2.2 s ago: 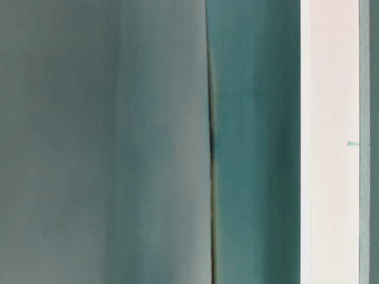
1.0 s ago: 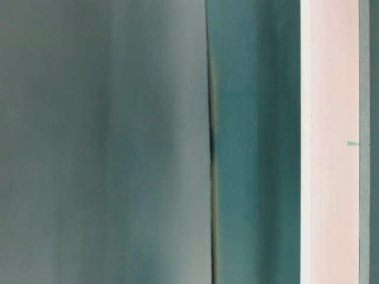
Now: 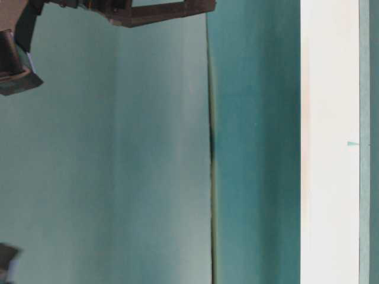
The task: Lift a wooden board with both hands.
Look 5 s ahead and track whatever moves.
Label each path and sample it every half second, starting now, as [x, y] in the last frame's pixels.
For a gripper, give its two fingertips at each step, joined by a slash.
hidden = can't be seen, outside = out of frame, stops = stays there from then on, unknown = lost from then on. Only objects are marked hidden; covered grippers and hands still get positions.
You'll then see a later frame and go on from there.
white wooden board: [330, 143] [330, 143] [330, 143] [330, 143] [330, 143] [328, 143] [281, 144] [235, 144] [171, 145] [103, 146] [39, 146]
right gripper: [228, 0]/[214, 5] [304, 0]/[282, 4] [358, 0]/[328, 10] [366, 0]/[336, 16] [359, 2]/[343, 13] [351, 5]/[346, 10] [305, 3]/[300, 8] [259, 1]/[254, 6] [194, 1]/[190, 5] [126, 1]/[122, 2] [76, 0]/[71, 0]

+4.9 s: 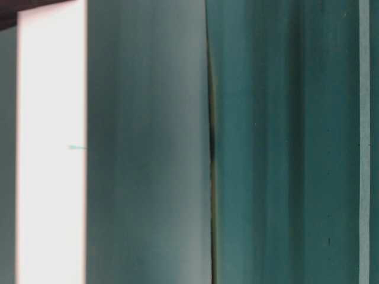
white wooden board: [52, 147] [1, 145] hidden hidden hidden [20, 143] [126, 141] [208, 144] [264, 143] [297, 149] [318, 148]
right gripper: [76, 0]/[71, 0] outside outside outside outside outside [142, 2]/[137, 2] [225, 10]/[220, 15] [278, 12]/[273, 17] [315, 20]/[309, 25] [340, 22]/[334, 26]

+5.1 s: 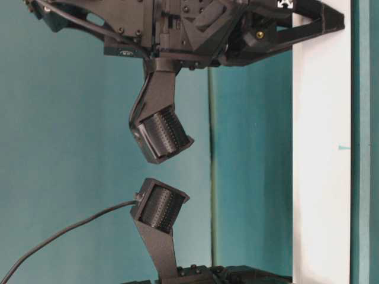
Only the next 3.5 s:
white wooden board: [322, 148] [325, 145] [327, 143] [327, 143] [328, 143] stops
right gripper: [344, 22]/[339, 26] [348, 19]/[343, 24] [351, 17]/[346, 22] [352, 18]/[346, 23] [357, 20]/[343, 27] [362, 27]/[321, 45] [289, 40]/[257, 53] [174, 40]/[162, 53]

